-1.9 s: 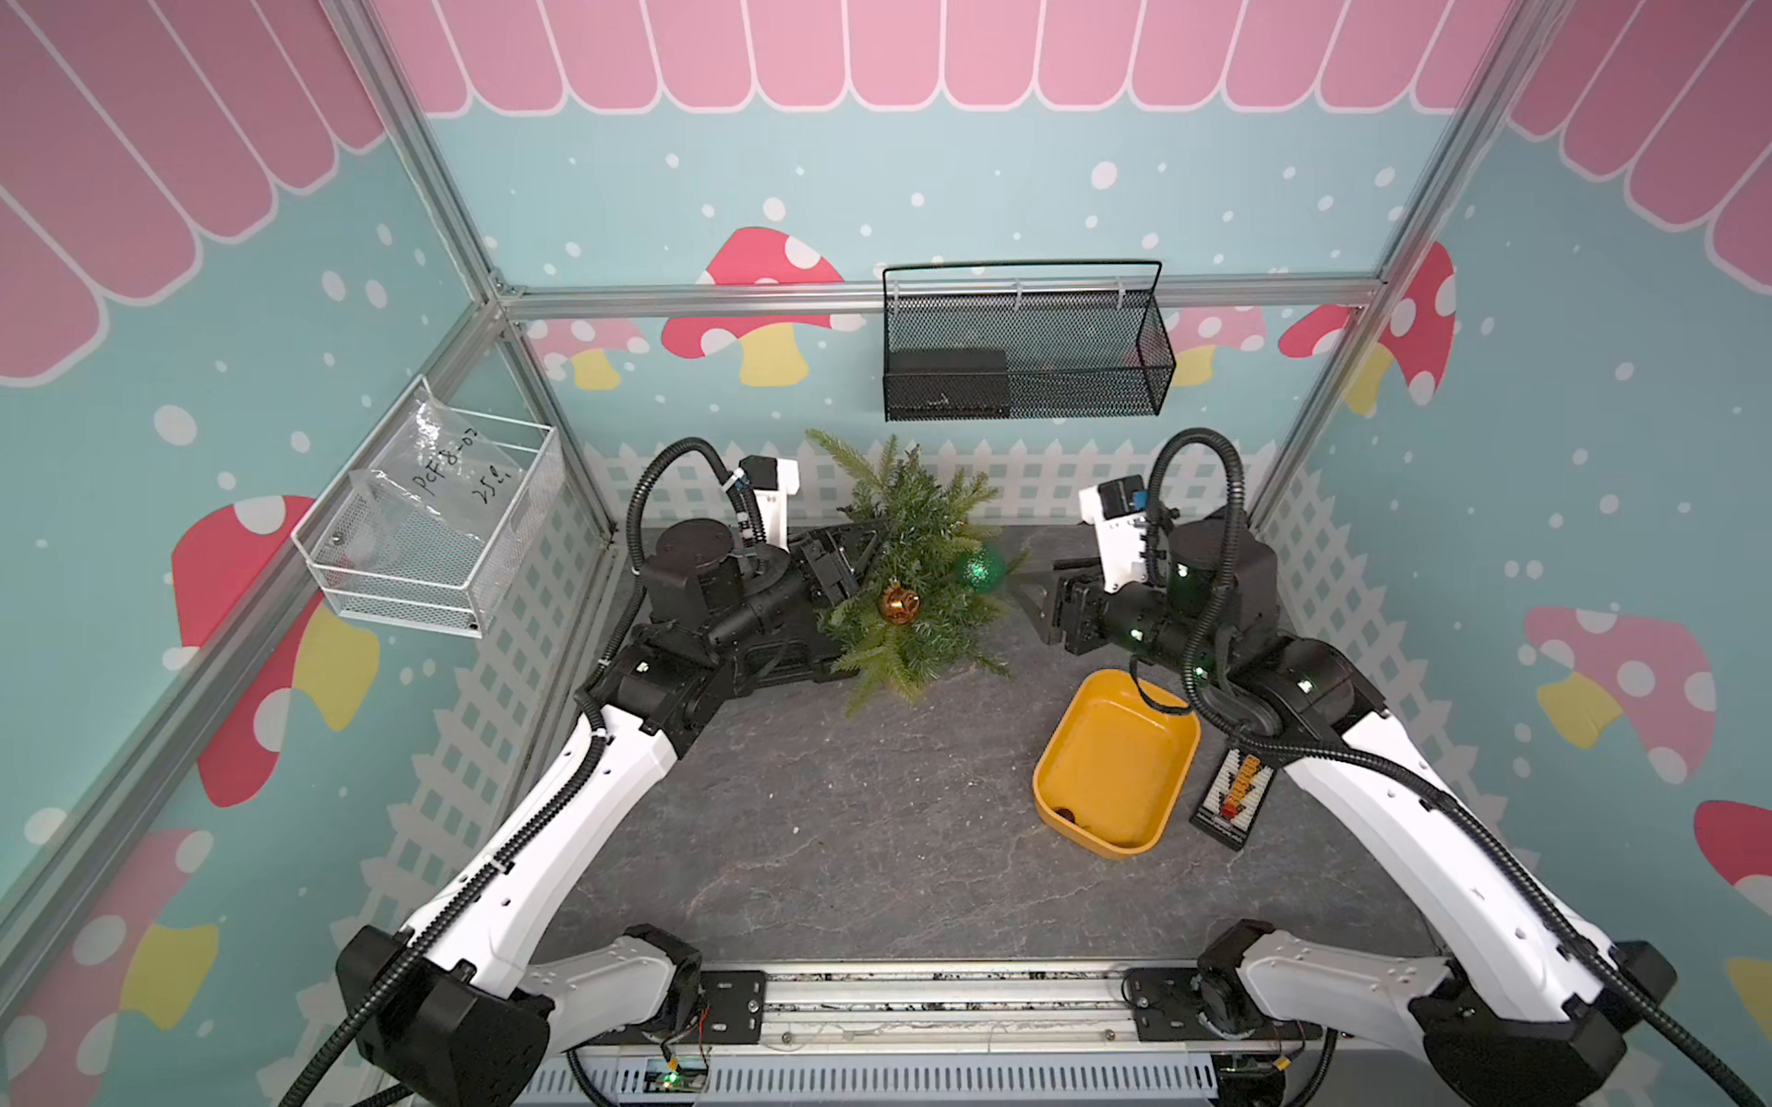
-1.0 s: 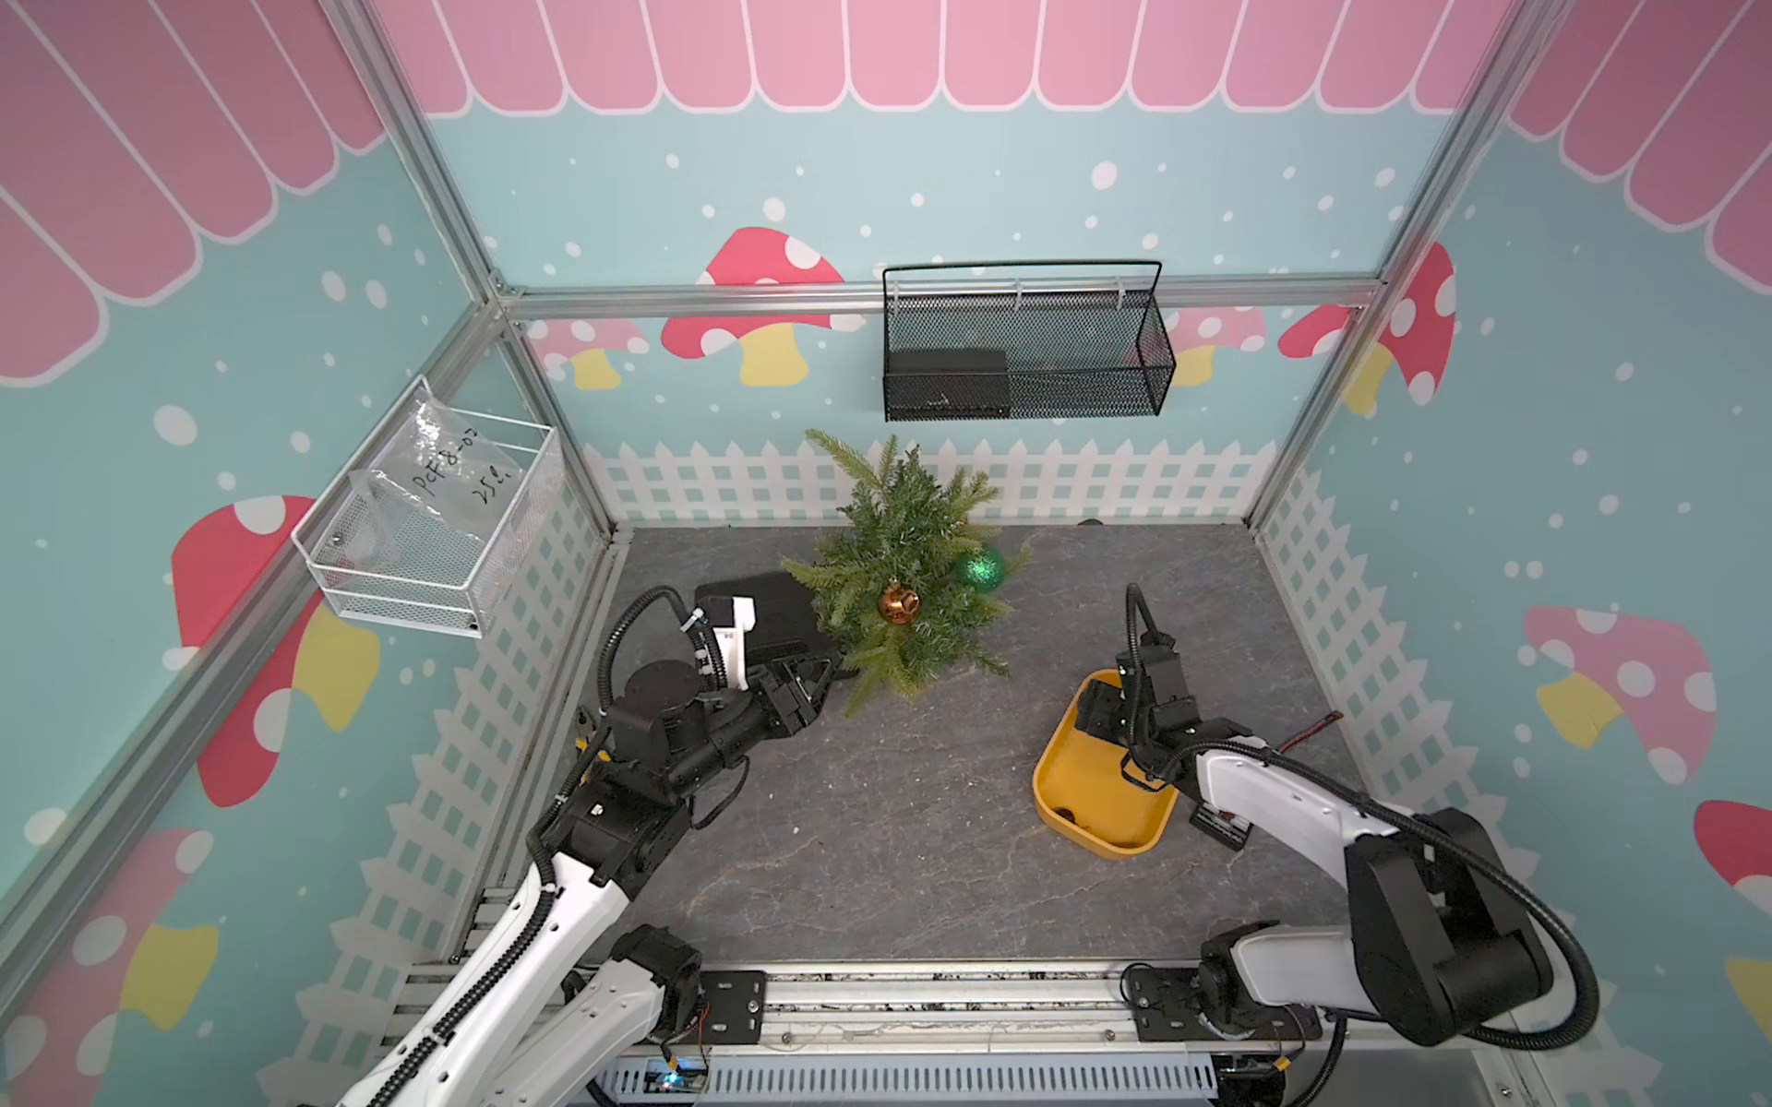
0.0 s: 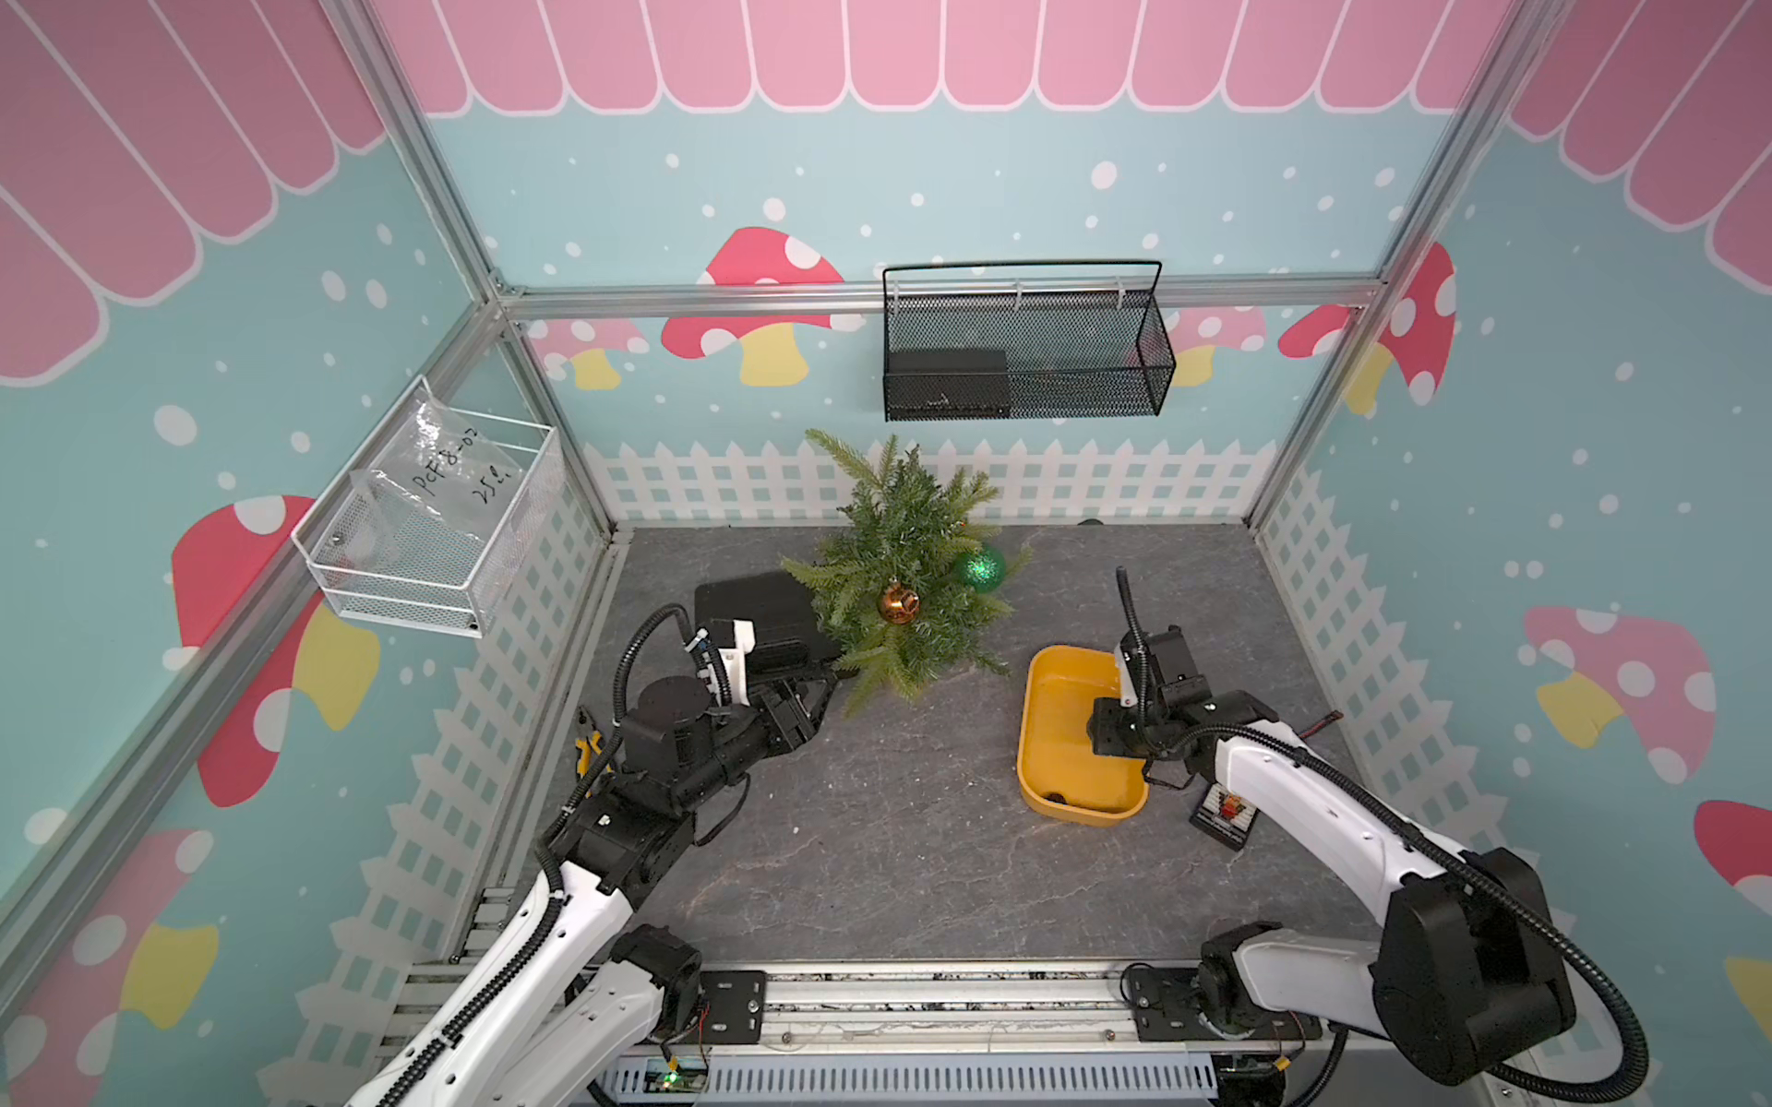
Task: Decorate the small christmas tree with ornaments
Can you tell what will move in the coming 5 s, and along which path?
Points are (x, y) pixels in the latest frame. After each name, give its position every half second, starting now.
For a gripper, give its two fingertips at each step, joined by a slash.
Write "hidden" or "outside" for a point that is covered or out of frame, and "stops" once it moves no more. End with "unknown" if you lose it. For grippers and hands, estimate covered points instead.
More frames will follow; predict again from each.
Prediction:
yellow plastic tray: (1085, 736) (1102, 744) (1102, 744) (1102, 744) (1102, 744) (1089, 731) (1091, 713) (1075, 715) (1095, 696) (1095, 706) (1091, 714)
small red ball ornament: (1055, 800) (1074, 811) (1074, 811) (1074, 811) (1074, 811) (1048, 769) (1052, 762) (1036, 779) (1050, 753) (1073, 765) (1075, 780)
robot's right gripper: (1091, 728)/(1121, 730) (1085, 801)/(1106, 801) (1051, 764)/(1061, 765) (1139, 697)/(1181, 704) (1146, 725)/(1177, 733) (1137, 723)/(1139, 723) (1177, 688)/(1180, 689) (1131, 711)/(1133, 712) (1151, 700)/(1153, 702) (1140, 718)/(1153, 733) (1137, 650)/(1164, 661)

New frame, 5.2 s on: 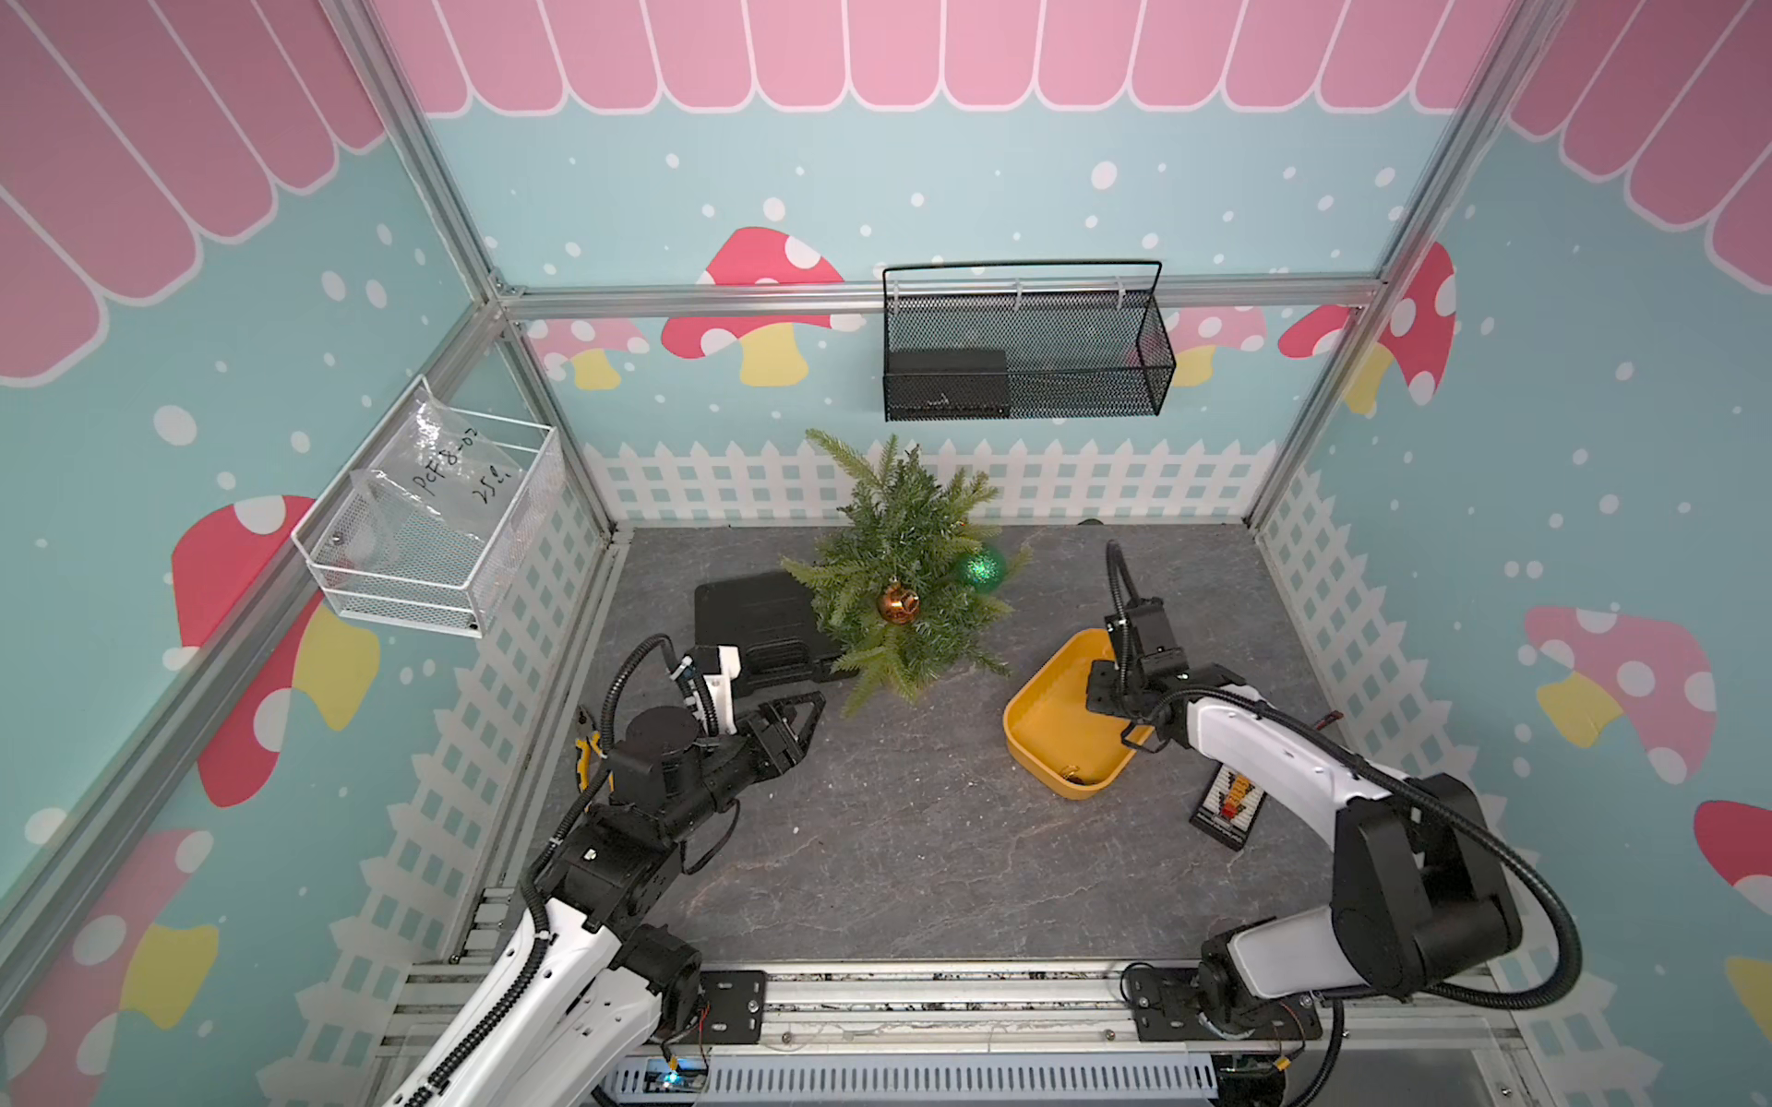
yellow plastic tray: (1091, 714) (1060, 728) (1013, 736) (1019, 733) (1014, 736) (980, 751) (960, 757) (957, 767) (950, 786) stops
small red ball ornament: (1072, 783) (1055, 792) (972, 780) (1007, 792) (996, 796) (939, 808) hidden hidden (908, 850) stops
robot's left gripper: (795, 708)/(821, 699) (794, 711)/(820, 702) (811, 721)/(838, 713) (900, 751)/(932, 758) (964, 751)/(999, 763) (975, 748)/(1008, 758) (940, 786)/(966, 794) (900, 806)/(936, 817) (928, 824)/(928, 825) (937, 780)/(937, 780) (895, 783)/(911, 786)
robot's right gripper: (1098, 685)/(1125, 688) (981, 742)/(1000, 738) (964, 725)/(989, 723) (1111, 666)/(1148, 672) (1101, 683)/(1131, 687) (1071, 758)/(1098, 757) (1053, 764)/(1080, 761) (1053, 762)/(1080, 759) (1055, 755)/(1081, 752) (1053, 722)/(1087, 721) (1017, 741)/(1052, 735)

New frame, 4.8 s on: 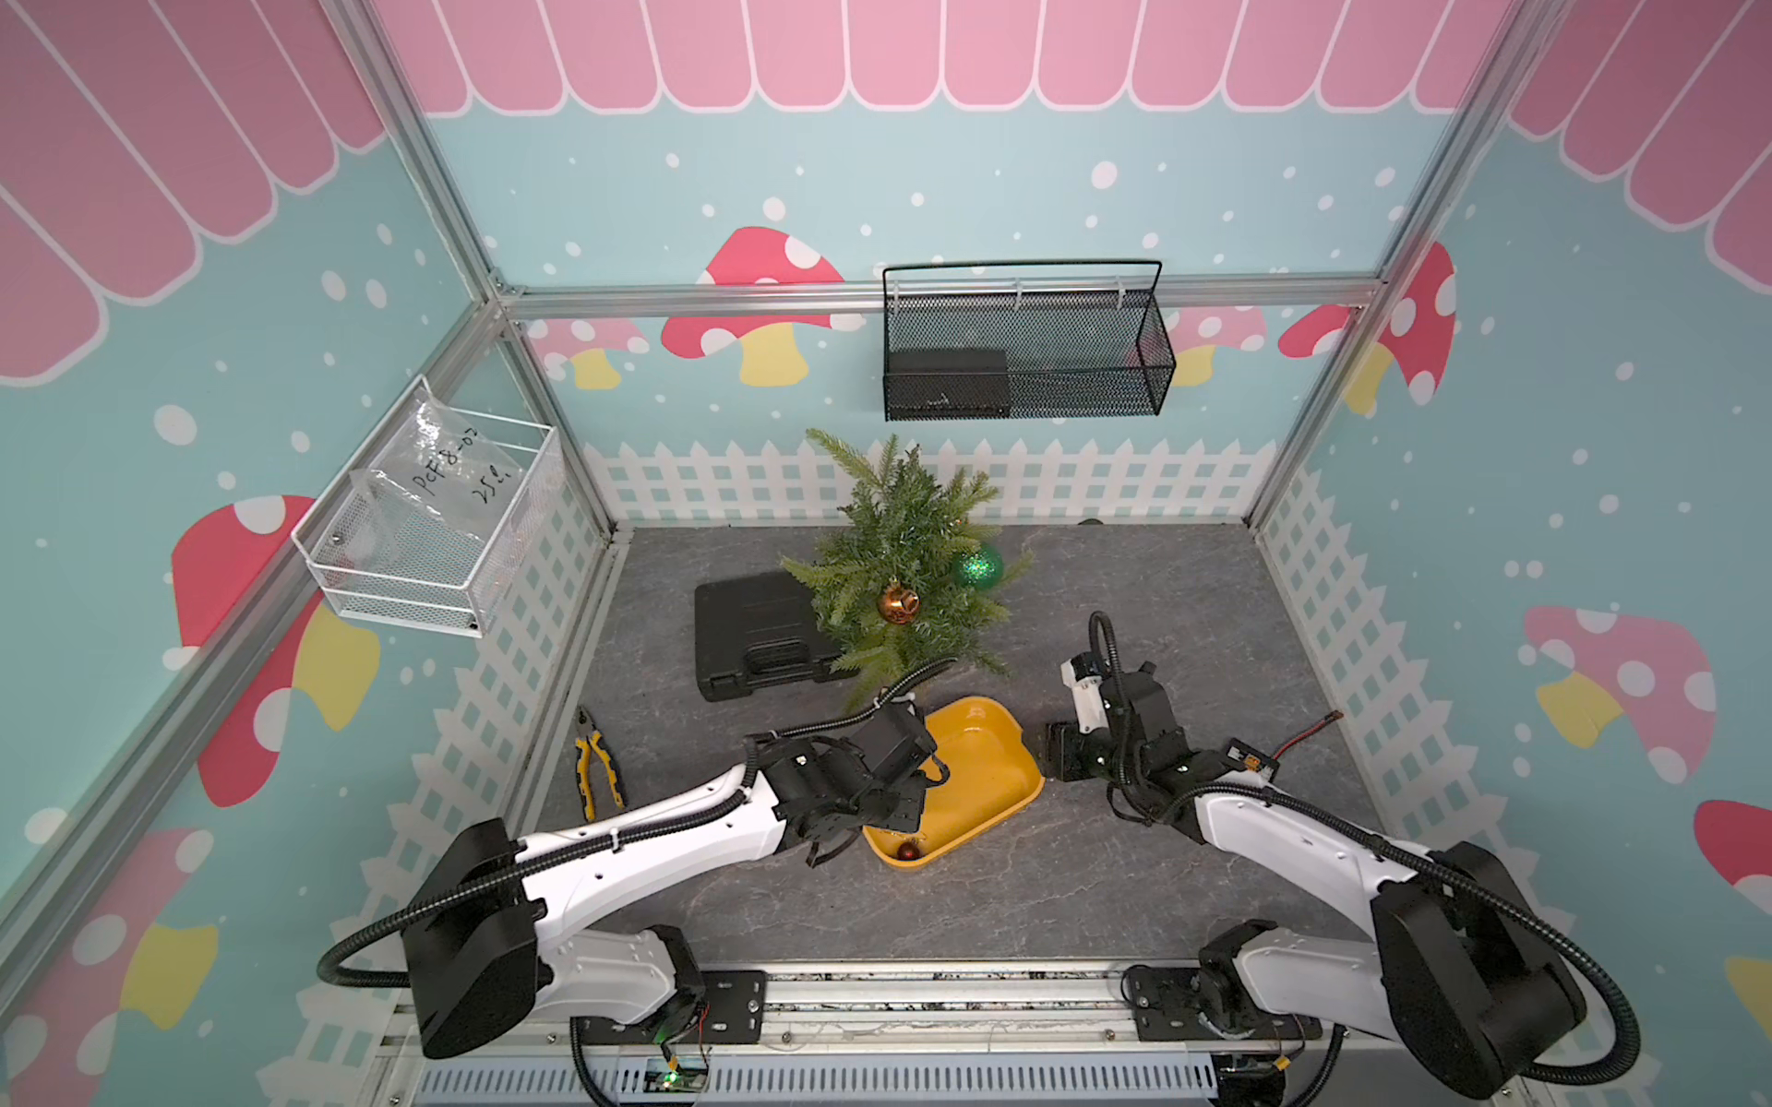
yellow plastic tray: (950, 783) (950, 783) (983, 742) (1003, 736) (1009, 737) stops
robot's left gripper: (899, 790)/(914, 792) (896, 782)/(912, 785) (909, 778)/(929, 781) (944, 800)/(972, 807) (953, 799)/(983, 808) (951, 792)/(981, 800) (957, 796)/(984, 804) (947, 801)/(976, 814) (960, 804)/(973, 810) (956, 792)/(964, 795) (950, 790)/(977, 802)
robot's right gripper: (1025, 737)/(1063, 731) (1018, 743)/(1033, 739) (1070, 713)/(1073, 712) (1093, 717)/(1096, 716) stops

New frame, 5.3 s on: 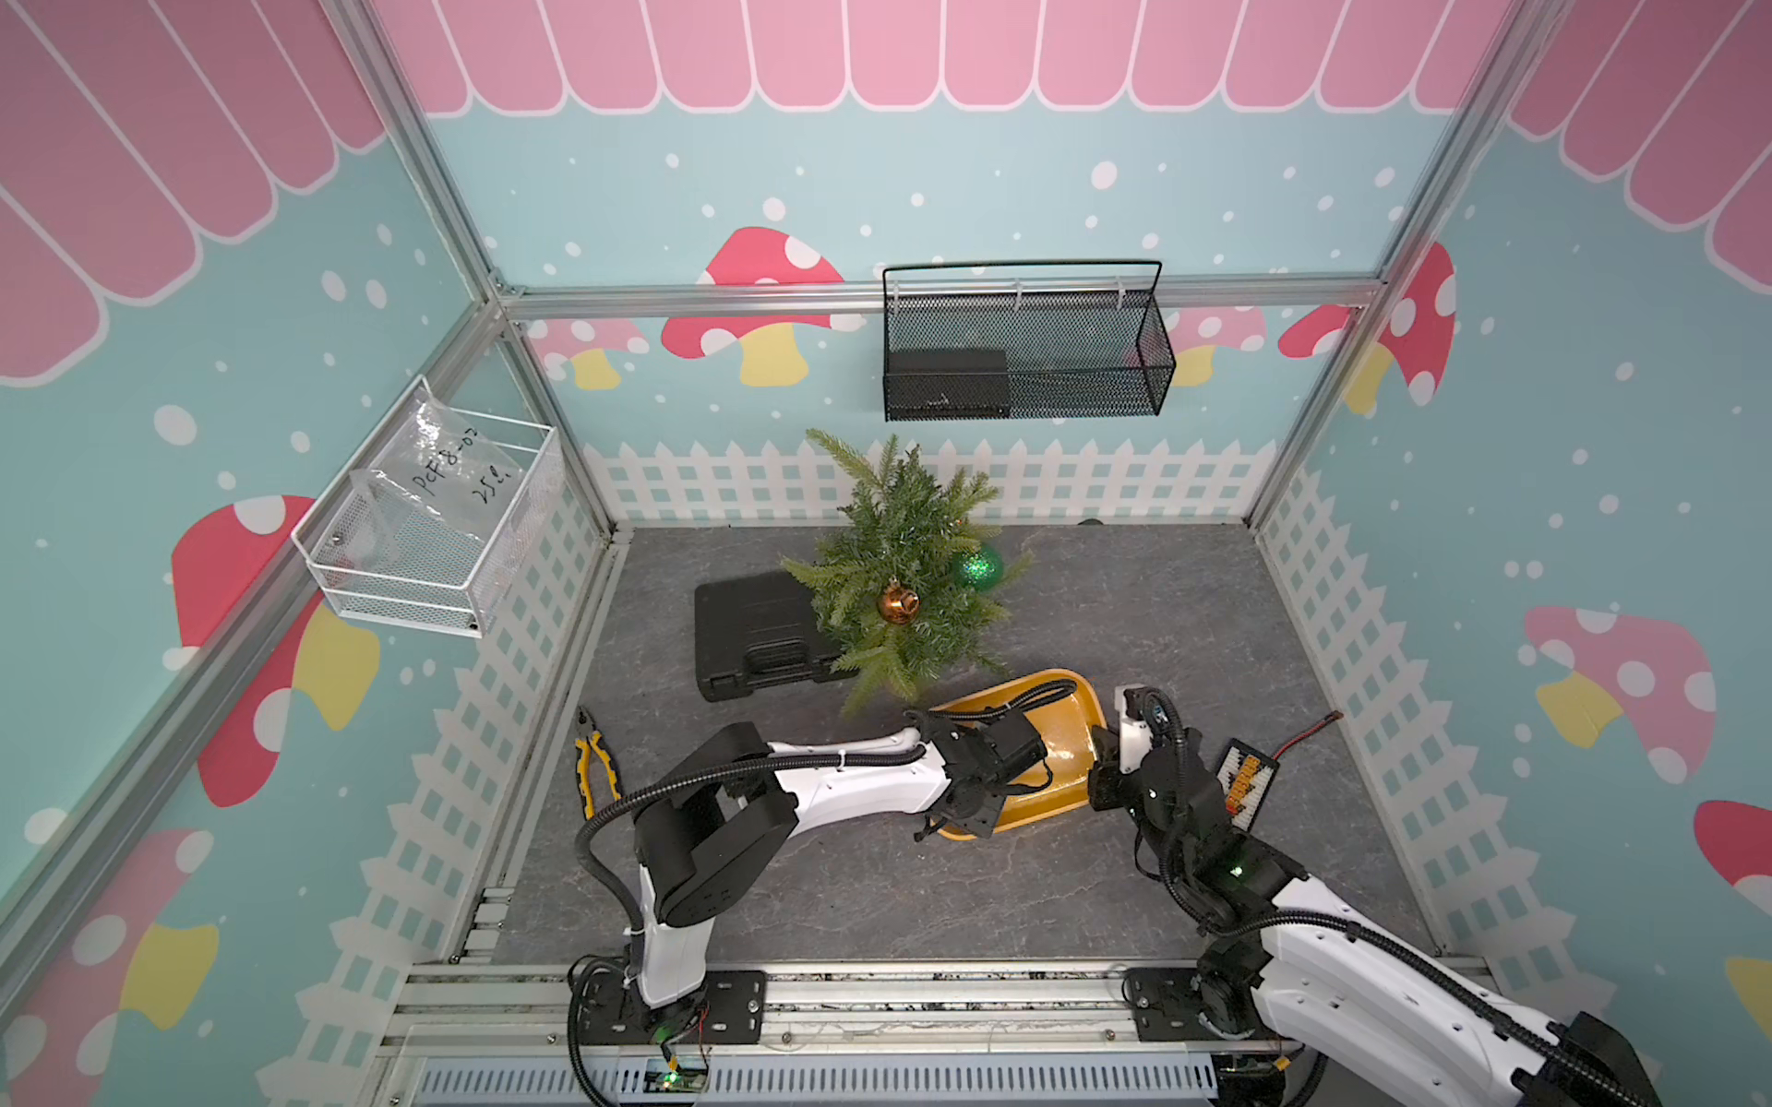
small red ball ornament: hidden hidden hidden hidden hidden hidden (829, 895) hidden hidden (842, 697) hidden
robot's left gripper: (953, 797)/(979, 810) (957, 801)/(971, 808) (967, 771)/(981, 778) (975, 731)/(990, 737) (966, 689)/(982, 695) (968, 684)/(983, 690) (982, 687)/(995, 692) (921, 709)/(955, 717) (781, 738)/(826, 730) (802, 737)/(838, 727) (825, 725)/(855, 710)
robot's right gripper: (1097, 728)/(1100, 728) (1098, 731)/(1101, 730) (1106, 727)/(1109, 726) (1088, 739)/(1115, 738) (1063, 679)/(1090, 674) (1003, 696)/(1034, 674) (991, 714)/(1022, 688) (999, 711)/(1032, 692) (1008, 712)/(1046, 696) (1025, 711)/(1064, 698) (1041, 712)/(1081, 702)

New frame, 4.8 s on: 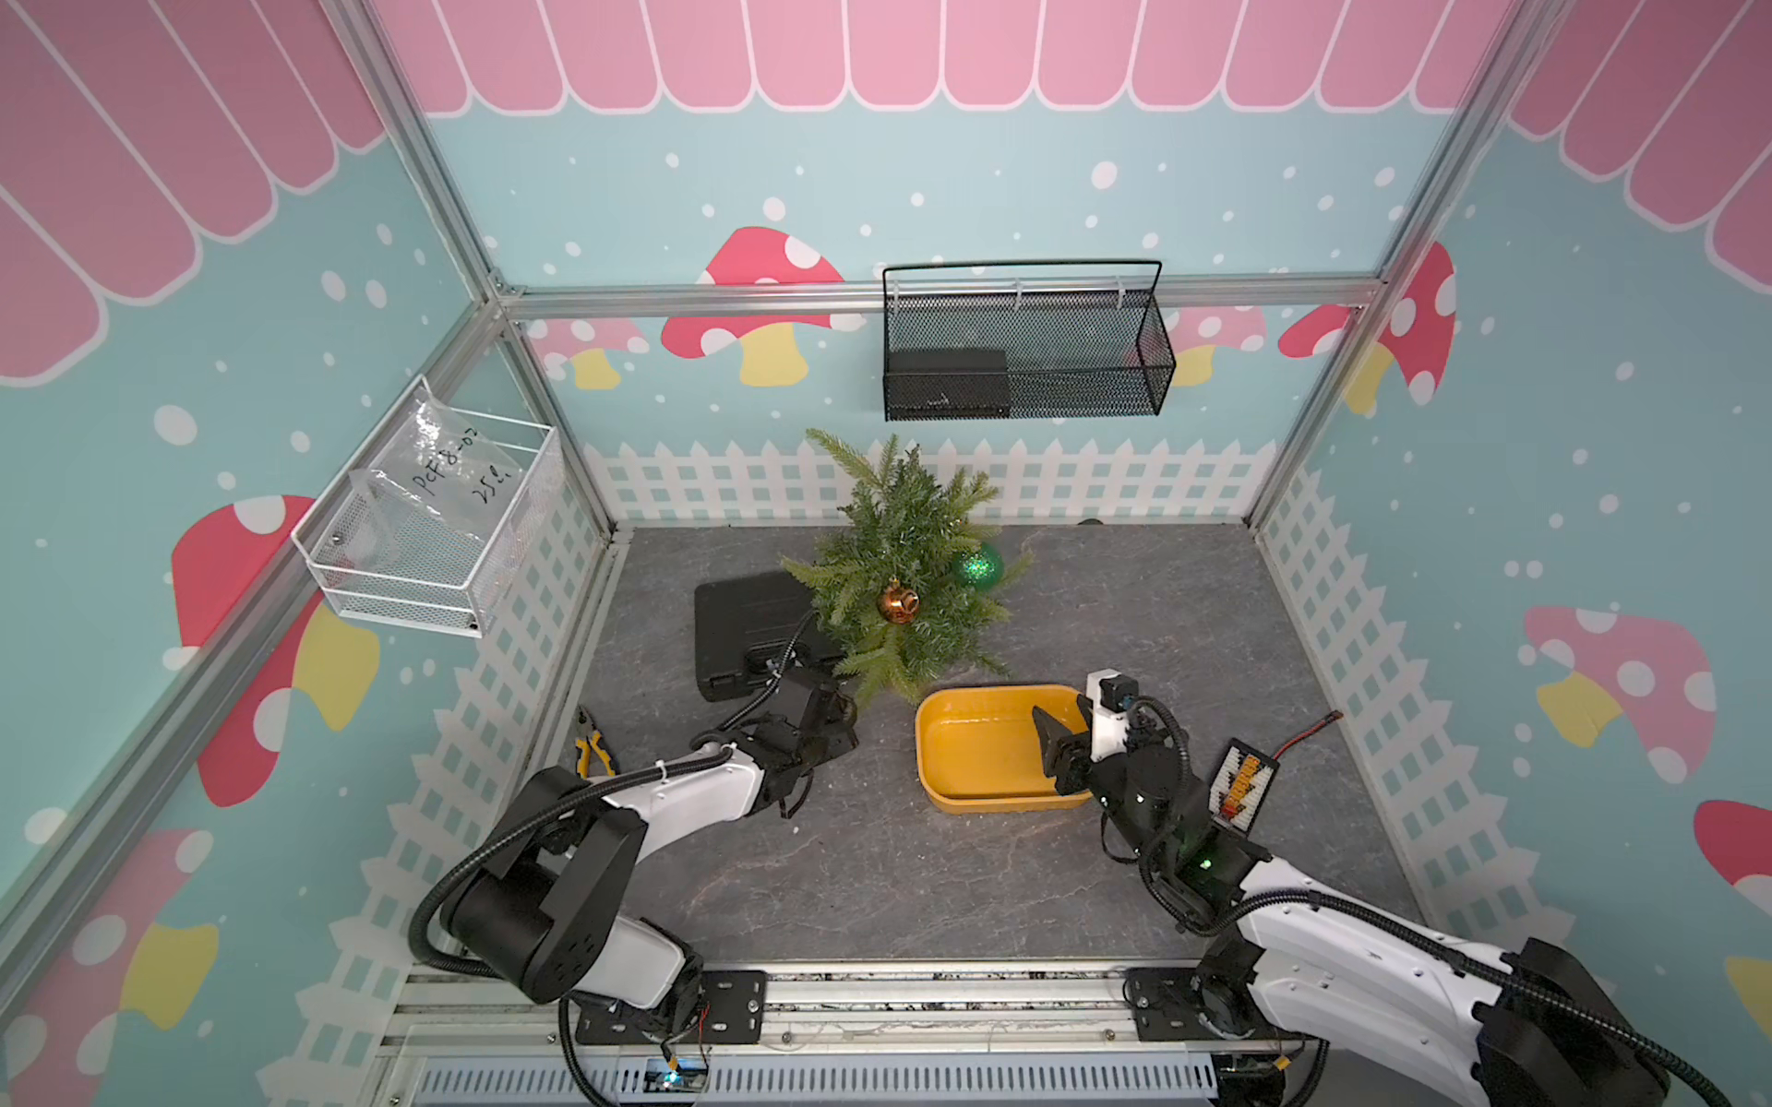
small red ball ornament: hidden hidden hidden hidden hidden (836, 689) (842, 666) stops
copper ball ornament: (897, 603) (897, 603) (916, 567) (908, 587) (897, 603) stops
robot's left gripper: (815, 733)/(848, 718) (818, 717)/(847, 702) (824, 701)/(848, 689) (822, 709)/(835, 702) (814, 733)/(828, 727) (829, 700)/(842, 697) (839, 665)/(852, 663) (851, 636)/(863, 635) stops
robot's right gripper: (1036, 710)/(1076, 699) (1046, 712)/(1086, 702) (1045, 713)/(1085, 703) (1047, 714)/(1086, 704) (1043, 715)/(1080, 706) (1003, 684)/(1031, 671) (959, 633)/(977, 615) (916, 625)/(931, 595) (901, 649)/(914, 620) (877, 647)/(887, 622) (877, 634)/(878, 633)

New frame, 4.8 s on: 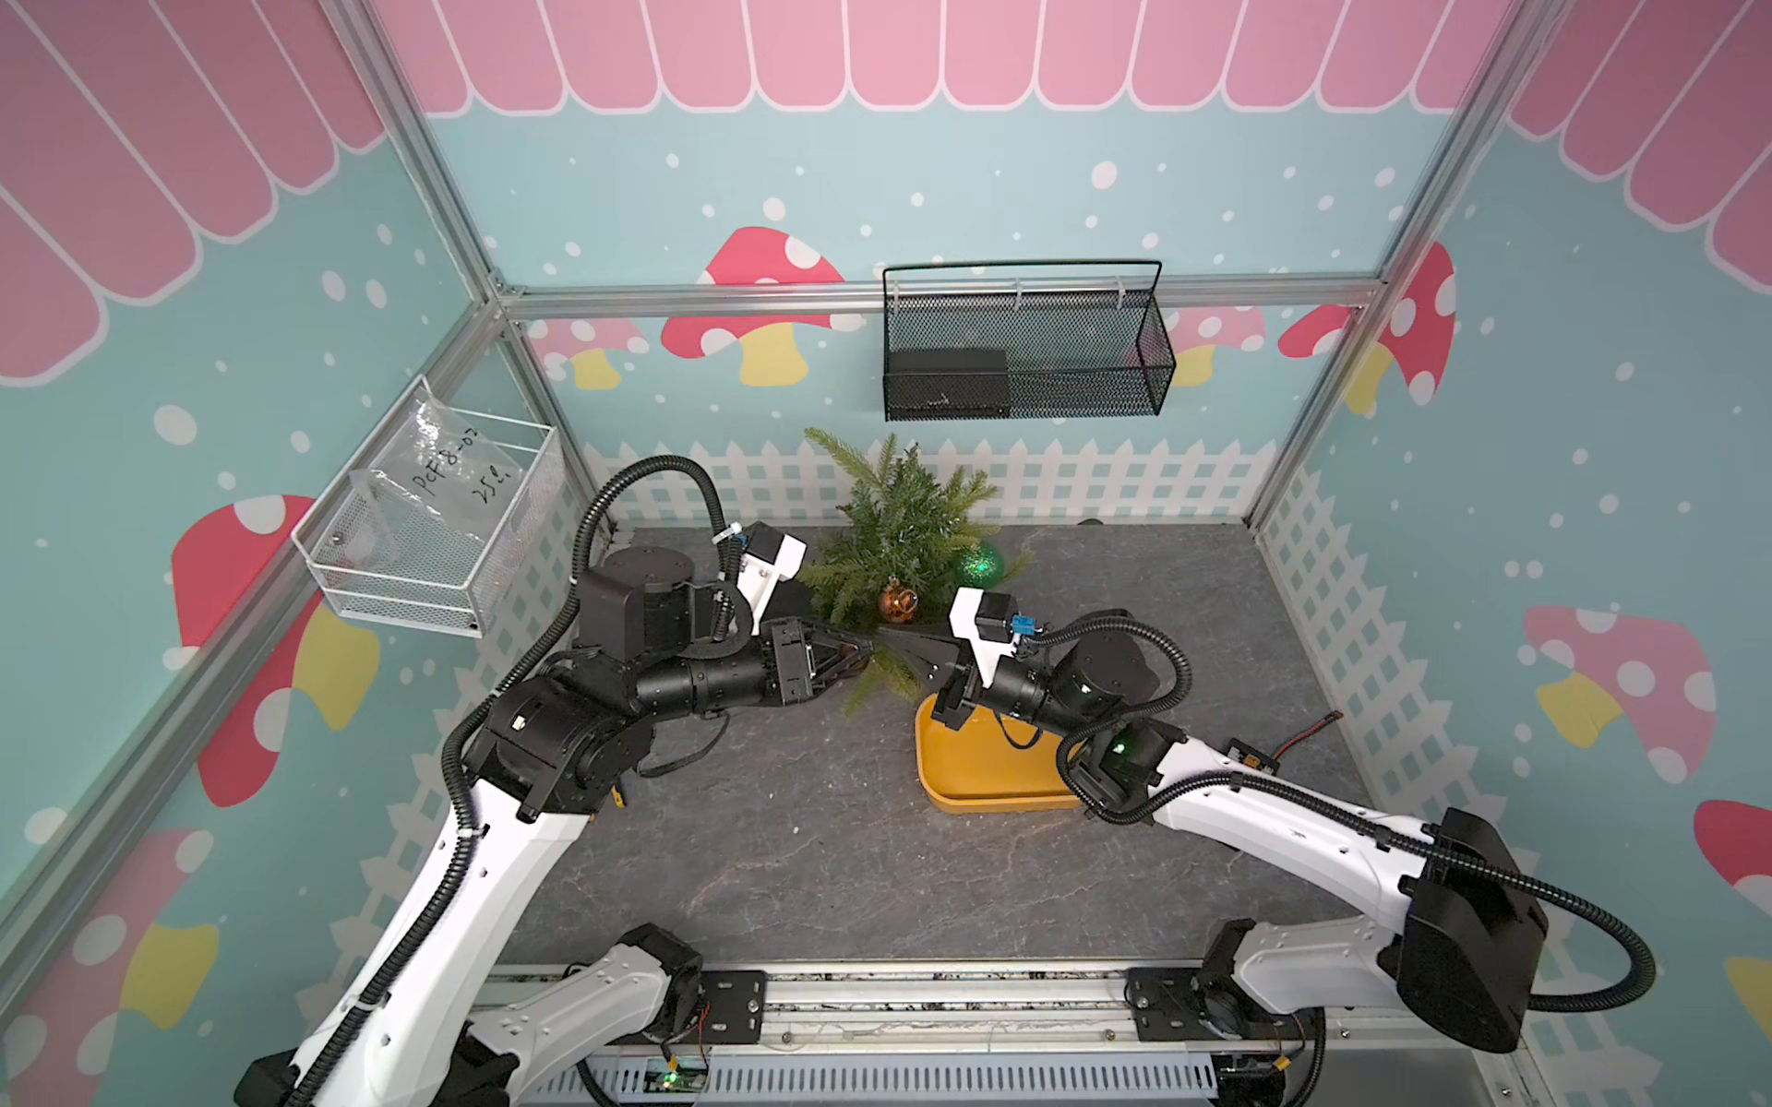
small red ball ornament: (853, 656) (846, 658) (836, 657) (810, 649) (763, 634) (757, 598) (762, 559) (771, 559) (775, 560) (778, 571) (781, 591)
robot's left gripper: (857, 649)/(869, 648) (846, 647)/(858, 646) (848, 652)/(859, 650) (799, 642)/(811, 638) (749, 627)/(760, 619) (759, 589)/(767, 580) (761, 551)/(769, 542) (772, 550)/(779, 541) (775, 552)/(783, 543) (779, 564)/(786, 556) (785, 585)/(793, 576)
robot's right gripper: (878, 631)/(878, 630) (871, 651)/(883, 620) (858, 646)/(861, 638) (844, 610)/(844, 610) (799, 579)/(799, 579) (807, 569)/(807, 569) (818, 581)/(818, 581) stops

